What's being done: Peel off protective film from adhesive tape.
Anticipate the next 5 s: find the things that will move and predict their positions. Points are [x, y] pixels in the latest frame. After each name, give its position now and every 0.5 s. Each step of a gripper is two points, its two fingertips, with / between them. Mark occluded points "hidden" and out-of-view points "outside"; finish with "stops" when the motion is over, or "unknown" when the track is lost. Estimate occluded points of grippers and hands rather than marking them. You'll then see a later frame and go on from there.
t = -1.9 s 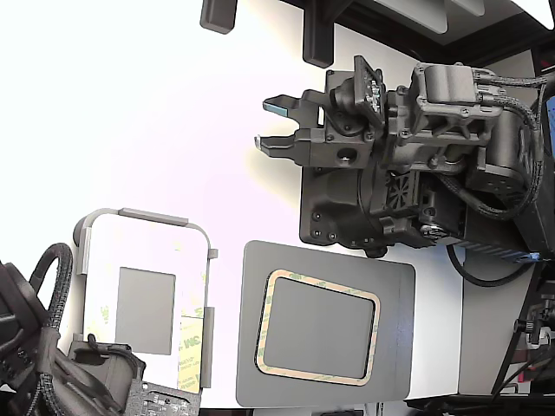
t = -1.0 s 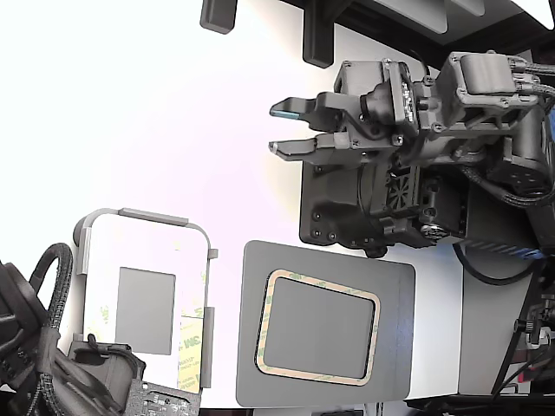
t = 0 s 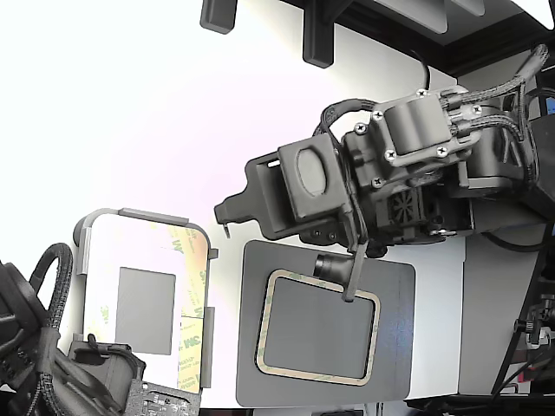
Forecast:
right gripper: [216, 211]/[226, 229] [182, 277]/[195, 284] [168, 312]/[182, 316] [154, 345]/[170, 347] [153, 356]/[168, 357] [154, 364]/[169, 364] [154, 365]/[169, 365] [154, 366]/[169, 366] [155, 365]/[170, 365] stops

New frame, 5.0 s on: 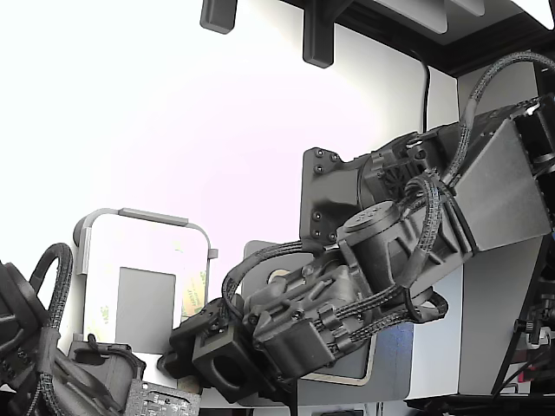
right gripper: [158, 364]/[173, 364] [160, 366]/[174, 366] [162, 370]/[175, 370] [163, 375]/[176, 374] [163, 380]/[176, 379] [164, 385]/[176, 382] [164, 386]/[176, 384] [165, 387]/[176, 384] [167, 387]/[177, 385] [169, 388]/[178, 386] [169, 383]/[177, 382]

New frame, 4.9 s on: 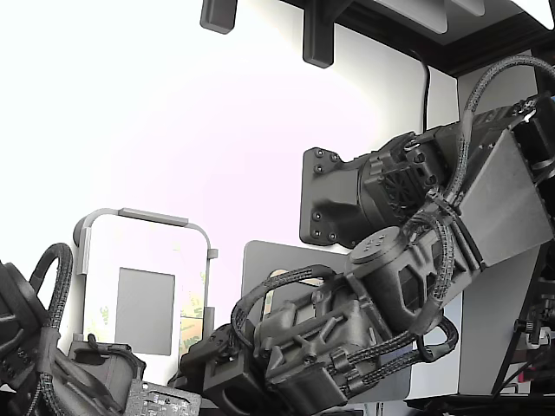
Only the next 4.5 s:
right gripper: [169, 384]/[177, 382] [170, 380]/[177, 380] [170, 379]/[177, 378] [169, 377]/[176, 377] [168, 376]/[175, 376] [164, 374]/[174, 373] [164, 368]/[176, 368] [198, 319]/[209, 323] [235, 248]/[243, 260] [252, 130]/[251, 166]

